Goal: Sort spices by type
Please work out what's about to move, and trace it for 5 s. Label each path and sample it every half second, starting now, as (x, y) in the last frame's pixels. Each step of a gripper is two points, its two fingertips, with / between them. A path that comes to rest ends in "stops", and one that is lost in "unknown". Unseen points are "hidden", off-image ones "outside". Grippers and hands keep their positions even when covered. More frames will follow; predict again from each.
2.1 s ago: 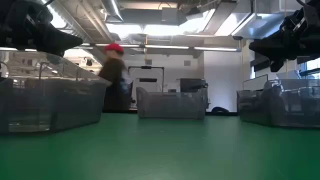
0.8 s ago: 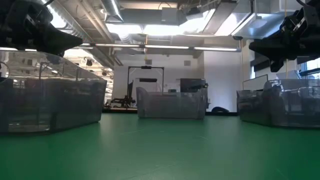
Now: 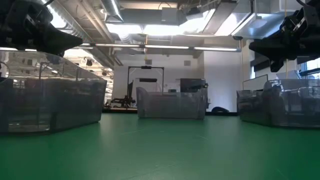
robot's left gripper: (82, 41)/(82, 41) (82, 41)/(82, 41) (82, 41)/(82, 41) (82, 37)/(82, 37) (85, 30)/(85, 30) (85, 37)/(85, 37) stops
robot's right gripper: (249, 49)/(249, 50) (249, 49)/(249, 50) (248, 42)/(247, 43) (248, 39)/(248, 40) (235, 44)/(236, 45) (206, 52)/(206, 52) (185, 58)/(186, 58) (183, 59)/(183, 59) (175, 76)/(177, 77) (170, 84)/(176, 87) (169, 94)/(175, 95)

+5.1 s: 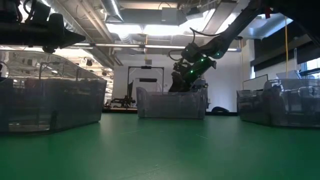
glass spice jar with green label: (172, 102) (172, 102) (172, 102) (172, 97) (172, 90) (171, 82) (171, 76) (171, 71) (172, 75) (176, 84) (179, 92)
robot's right gripper: (169, 94)/(174, 95) (169, 93)/(173, 94) (168, 92)/(172, 93) (168, 87)/(172, 88) (171, 74)/(175, 76) (170, 67)/(173, 70) (165, 61)/(167, 65) (165, 55)/(167, 60) (164, 58)/(166, 63) (163, 59)/(166, 64) (171, 76)/(174, 79)

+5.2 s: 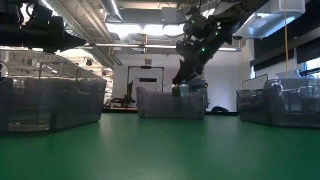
robot's right gripper: (175, 85)/(178, 86) (175, 88)/(178, 89) (176, 89)/(180, 90) (174, 87)/(180, 89) (178, 75)/(183, 76) (182, 65)/(188, 64) (194, 63)/(204, 57) (209, 71)/(219, 67) (219, 76)/(228, 72) (234, 81)/(246, 77) (239, 89)/(253, 85)

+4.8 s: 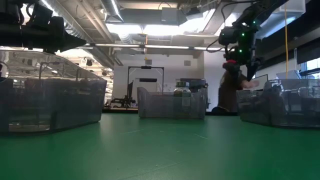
glass spice jar with green label: hidden hidden hidden hidden hidden (222, 93) (198, 73) (195, 80) (192, 87) (189, 93) (187, 96)
robot's right gripper: (237, 85)/(250, 81) (237, 92)/(252, 88) (238, 97)/(252, 93) (240, 97)/(249, 94) (236, 96)/(244, 95) (215, 84)/(222, 85) (194, 61)/(199, 63) (185, 47)/(187, 51) (186, 59)/(185, 62) (186, 83)/(186, 83) (184, 89)/(184, 88)

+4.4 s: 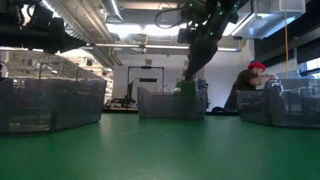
glass spice jar with green label: (189, 93) (187, 95) (186, 98) stops
robot's left gripper: (86, 43)/(86, 43) (86, 43)/(86, 43) (85, 44)/(87, 43) (81, 45)/(88, 41) (87, 49)/(96, 50) (72, 68)/(80, 73) (71, 76)/(80, 80) (68, 79)/(77, 86) (68, 84)/(76, 92) (69, 85)/(76, 93) (72, 84)/(79, 89)
robot's right gripper: (187, 79)/(186, 80) (184, 88)/(183, 88) (187, 83)/(187, 82) (186, 43)/(185, 47) (181, 52)/(179, 53) (189, 69)/(188, 71) (192, 73)/(191, 76) stops

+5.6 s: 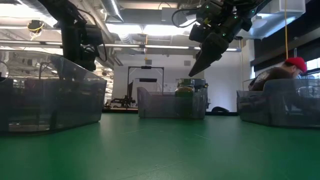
glass spice jar with green label: hidden hidden hidden (108, 82) (136, 64) (156, 66) (163, 81) (169, 94) (173, 100) stops
robot's left gripper: (71, 84)/(79, 88) (72, 90)/(80, 93) (77, 92)/(82, 94) (105, 72)/(108, 73) (133, 55)/(135, 52) (153, 64)/(156, 63) (159, 87)/(162, 88) (165, 89)/(169, 90) (165, 86)/(170, 85) (145, 59)/(149, 57) (101, 57)/(109, 58)

